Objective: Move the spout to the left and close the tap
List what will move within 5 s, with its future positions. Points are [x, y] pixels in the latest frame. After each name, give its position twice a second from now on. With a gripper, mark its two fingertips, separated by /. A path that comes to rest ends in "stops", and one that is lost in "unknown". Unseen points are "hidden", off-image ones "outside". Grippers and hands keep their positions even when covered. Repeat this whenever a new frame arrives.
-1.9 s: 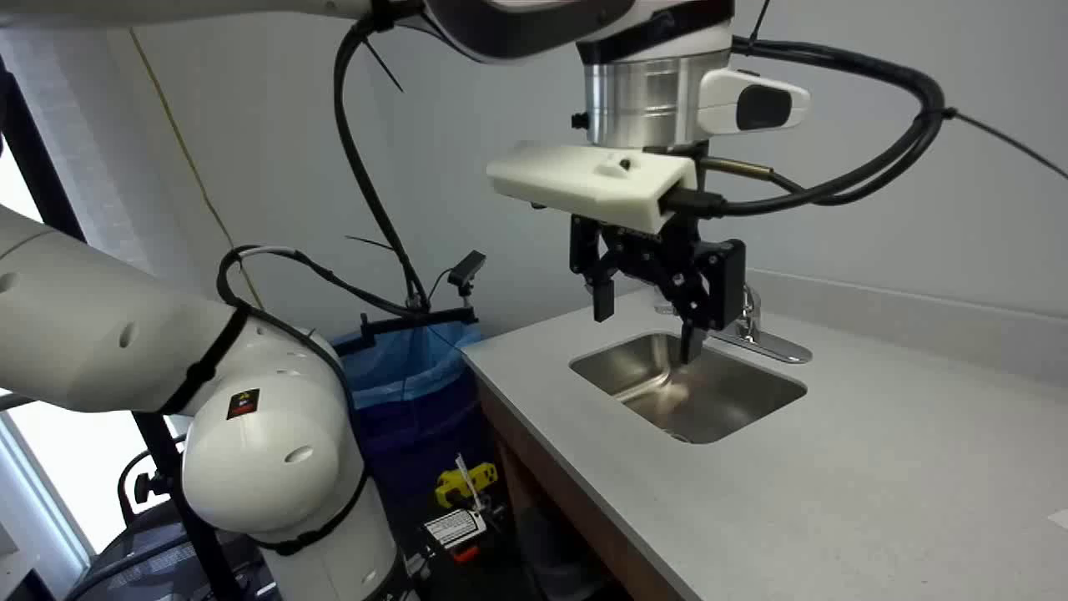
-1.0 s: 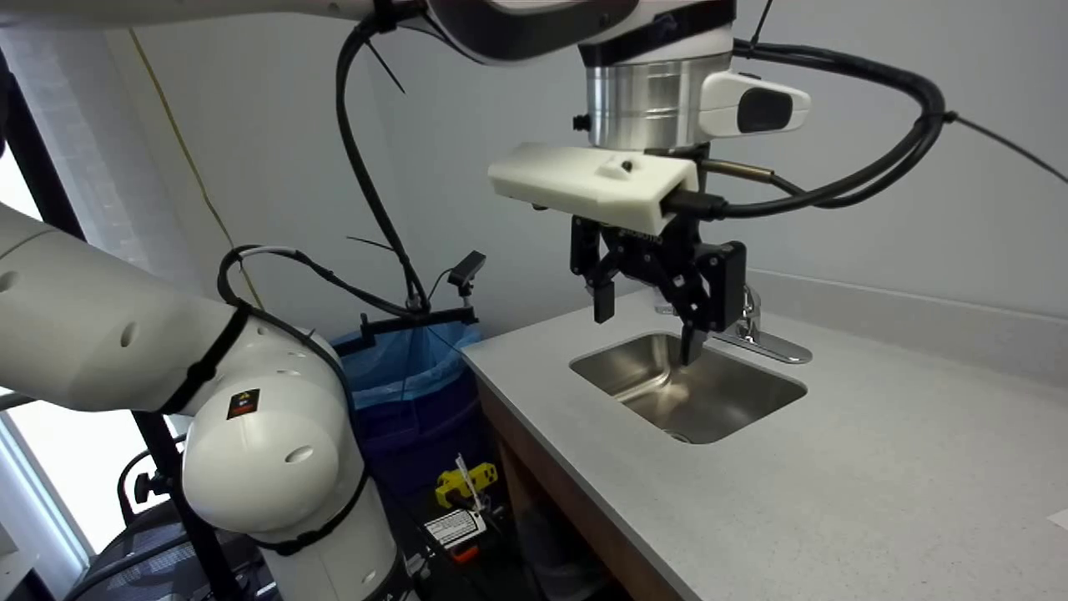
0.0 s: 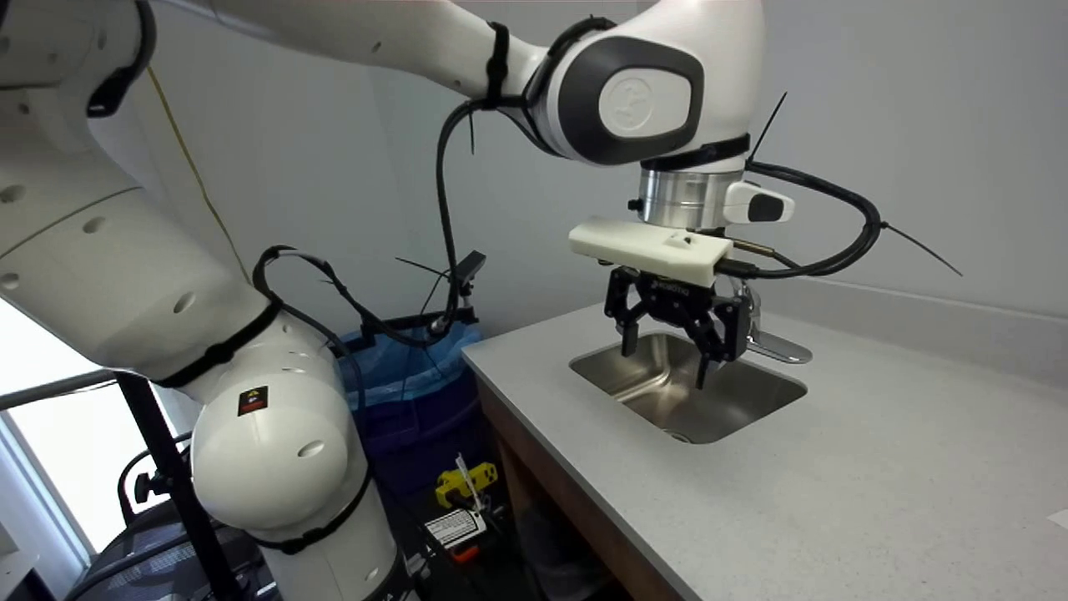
gripper: [701, 386]/[632, 357] [717, 378]/[653, 358] [723, 364]/[663, 350] [727, 363]/[668, 350] [731, 354]/[672, 342] [749, 336]/[692, 328] [760, 328]/[707, 320] [761, 321]/[709, 313] [747, 322]/[698, 312] [716, 319]/[671, 307] [694, 313]/[653, 300]

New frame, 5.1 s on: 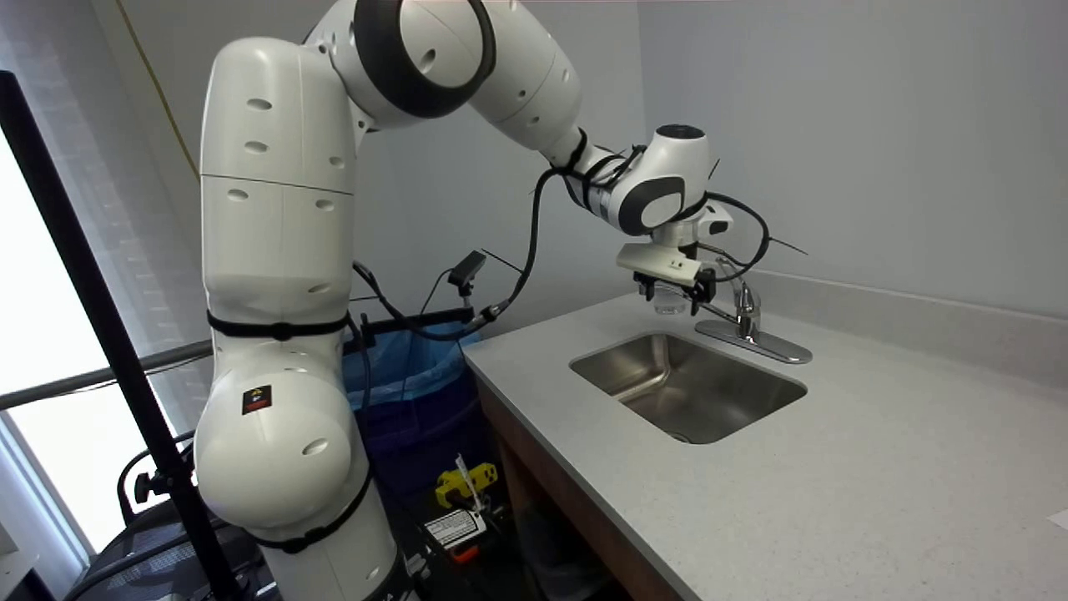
gripper: [692, 312]/[651, 299] [690, 307]/[650, 296] [691, 304]/[650, 296] [692, 302]/[651, 295] [692, 303]/[650, 295] [682, 310]/[641, 301] [694, 295]/[651, 289] [724, 252]/[675, 247] [735, 253]/[687, 249] [730, 256]/[685, 252] [726, 257]/[682, 252]

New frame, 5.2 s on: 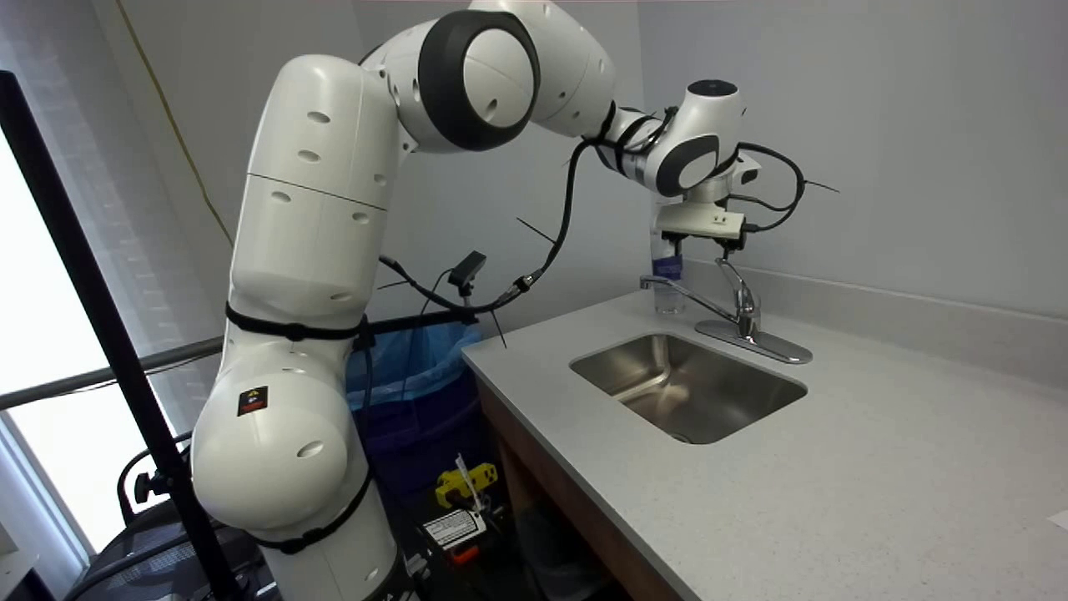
gripper: [723, 261]/[680, 255] [711, 268]/[667, 259] [704, 287]/[659, 276] [707, 288]/[661, 277] [704, 266]/[659, 261] [707, 265]/[663, 261] [712, 278]/[668, 272] [722, 289]/[676, 284] [723, 288]/[677, 284] [717, 274]/[672, 275] [712, 268]/[666, 268]

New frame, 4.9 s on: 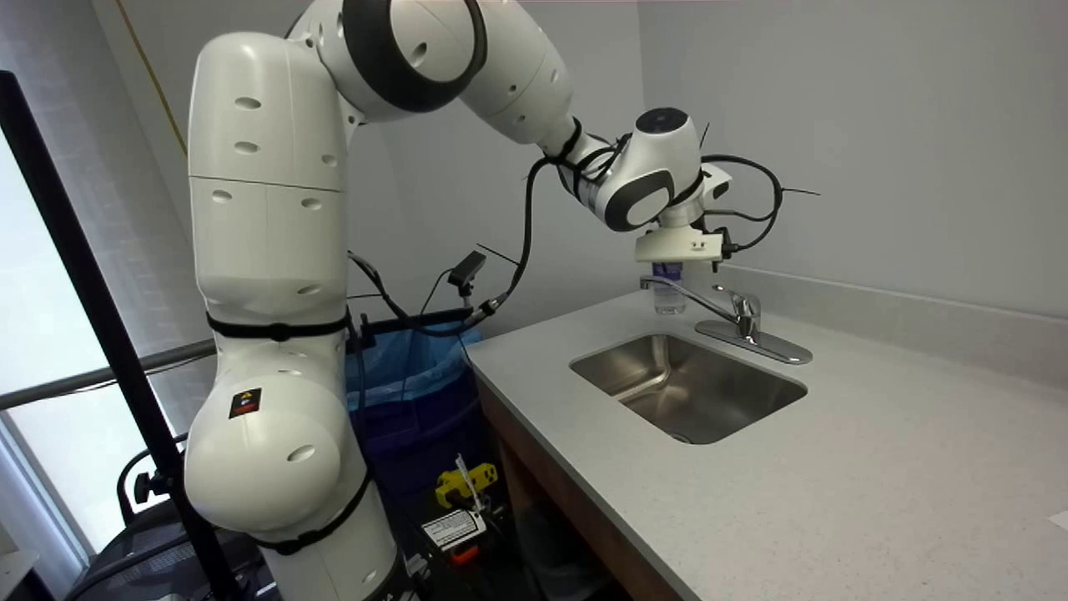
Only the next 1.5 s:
gripper: [713, 269]/[667, 269] [704, 247]/[657, 244] [711, 223]/[660, 220] [727, 204]/[674, 203]

